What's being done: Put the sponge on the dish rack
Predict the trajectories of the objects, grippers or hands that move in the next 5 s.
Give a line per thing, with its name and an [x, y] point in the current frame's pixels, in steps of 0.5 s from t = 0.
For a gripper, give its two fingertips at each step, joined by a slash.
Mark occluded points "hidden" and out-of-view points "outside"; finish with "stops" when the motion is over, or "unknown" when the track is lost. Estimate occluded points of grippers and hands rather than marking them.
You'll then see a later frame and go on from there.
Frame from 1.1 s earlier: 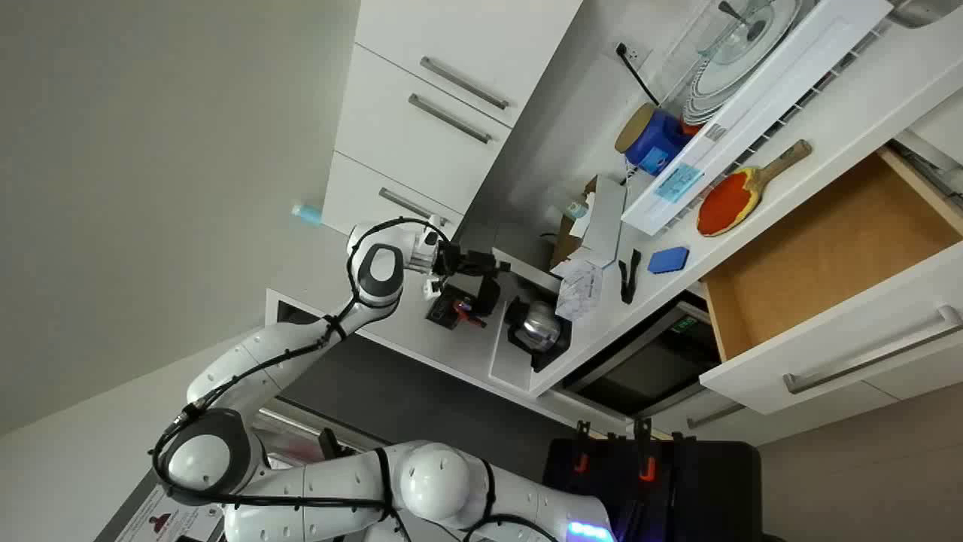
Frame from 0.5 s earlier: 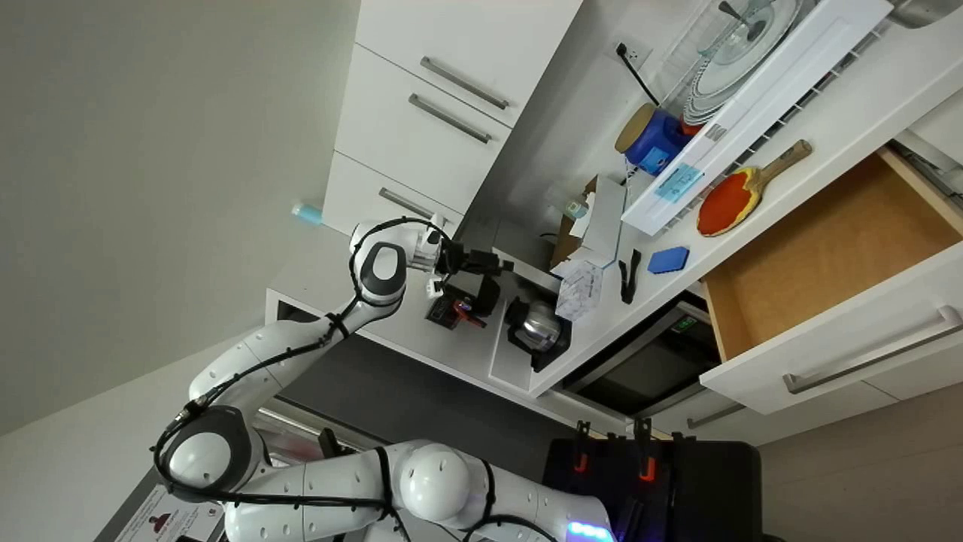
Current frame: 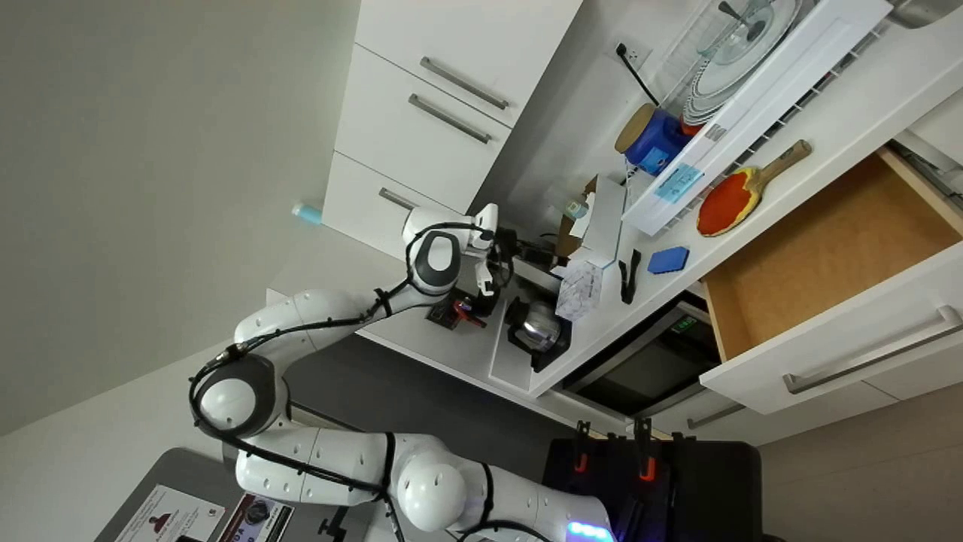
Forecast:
blue sponge: [668, 260] [668, 260] [668, 260] [668, 260] [668, 260] [668, 260] [669, 259] [670, 258] [665, 247] [642, 227] [610, 195]
gripper: [566, 260]/[554, 254] [599, 271]/[586, 256] [603, 273]/[594, 253] [617, 277]/[616, 248] [631, 275]/[634, 243] [638, 276]/[643, 244] [652, 271]/[658, 239] [666, 270]/[673, 241] [668, 261]/[672, 241] [640, 243]/[642, 223] [605, 203]/[602, 185]

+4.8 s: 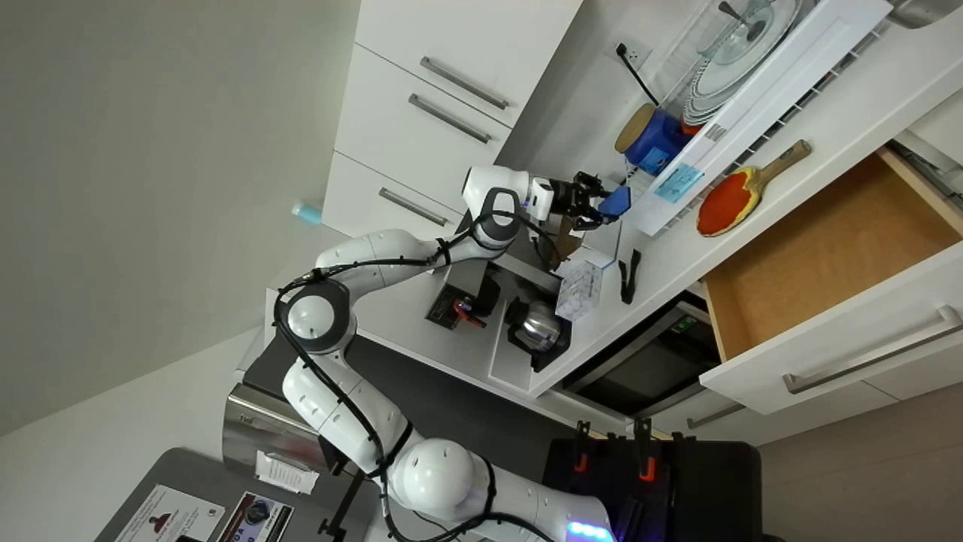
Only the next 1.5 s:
blue sponge: [615, 203] [603, 184] [610, 176] [624, 167]
gripper: [615, 216]/[614, 196] [603, 196]/[597, 180] [610, 194]/[604, 179] [628, 179]/[621, 167]

